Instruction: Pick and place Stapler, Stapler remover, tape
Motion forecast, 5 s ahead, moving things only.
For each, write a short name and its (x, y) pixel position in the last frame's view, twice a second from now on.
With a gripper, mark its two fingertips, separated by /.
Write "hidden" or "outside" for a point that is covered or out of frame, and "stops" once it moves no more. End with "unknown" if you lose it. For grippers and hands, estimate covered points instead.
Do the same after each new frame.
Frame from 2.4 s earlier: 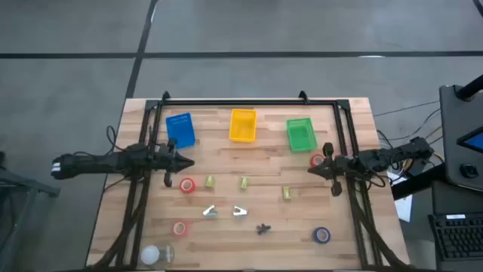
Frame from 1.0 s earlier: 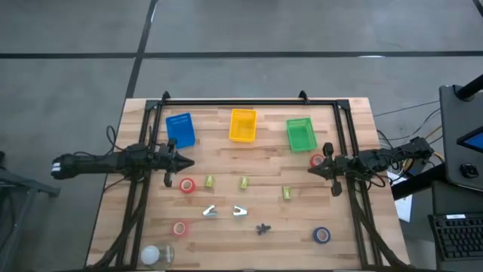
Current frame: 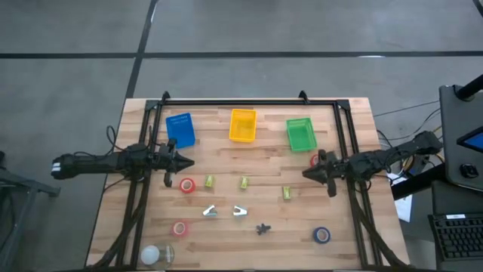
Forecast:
robot's right gripper: (302, 176)/(302, 174) (300, 178)/(303, 171) (312, 166)/(319, 158) (309, 166)/(317, 159) (312, 167)/(318, 162) (314, 166)/(316, 164) (312, 169)/(313, 168) (298, 167)/(299, 166) (298, 141)/(298, 140) (295, 133)/(296, 132) (294, 135)/(295, 135)

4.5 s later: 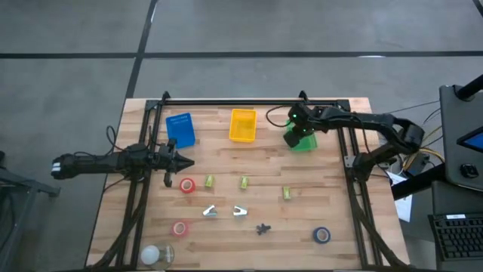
blue tape roll: (321, 235) (321, 235) (321, 235) (321, 235) (321, 235) (321, 235) (321, 235) (321, 234) (320, 231) (319, 228) (313, 219)
robot's right gripper: (295, 133)/(296, 132) (294, 135)/(295, 135) (293, 134)/(297, 131) (295, 145)/(300, 140) (307, 185)/(309, 177) (319, 220)/(320, 211) (323, 232)/(324, 224) (323, 230)/(324, 224) (321, 230)/(322, 224) (321, 225)/(322, 223) (313, 217)/(313, 215)

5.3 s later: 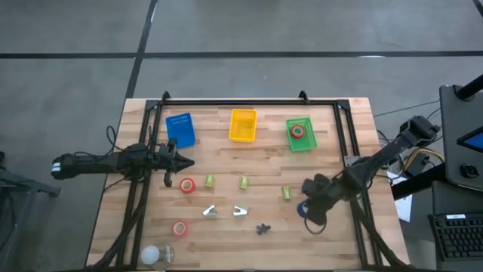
blue tape roll: (306, 209) (297, 178) hidden hidden hidden hidden hidden hidden (299, 127) stops
robot's right gripper: (305, 205)/(305, 204) (296, 173)/(297, 171) (301, 138)/(302, 137) (299, 129)/(301, 128) (301, 127)/(302, 126) (301, 129)/(302, 128) (300, 127)/(302, 126) (301, 128)/(307, 124) (297, 140)/(303, 136) (289, 173)/(294, 167) (286, 188)/(292, 182)

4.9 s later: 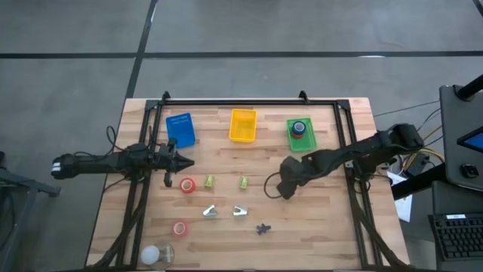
robot's right gripper: (285, 187)/(292, 181) (285, 197)/(291, 192) (284, 199)/(290, 194) (283, 193)/(287, 189) (294, 195)/(296, 191) (291, 196)/(297, 188) (288, 192)/(297, 184) (291, 190)/(294, 186) (272, 178)/(275, 173) (257, 142)/(258, 137) (249, 129)/(249, 124)

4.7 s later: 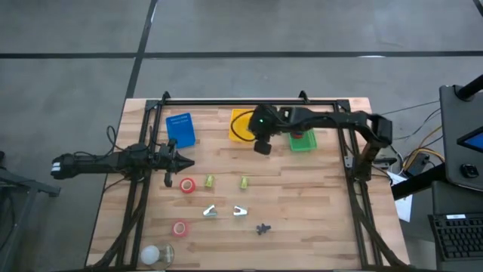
robot's right gripper: (255, 135)/(256, 129) (248, 125)/(248, 120) (248, 118)/(249, 114) (249, 121)/(249, 116) (250, 123)/(250, 115) (245, 135)/(245, 128) (250, 175)/(245, 168) (244, 181)/(237, 175) (248, 185)/(239, 178) (249, 186)/(241, 179) (247, 188)/(243, 183)

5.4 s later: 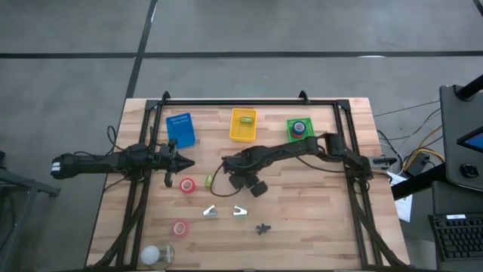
robot's right gripper: (246, 184)/(243, 180) (243, 158)/(241, 153) (245, 123)/(245, 118) (245, 120)/(245, 115) (246, 117)/(247, 112) (247, 121)/(248, 116) (246, 120)/(248, 113) (238, 131)/(238, 123) (241, 158)/(240, 154) (250, 188)/(250, 188) (264, 195)/(264, 195)

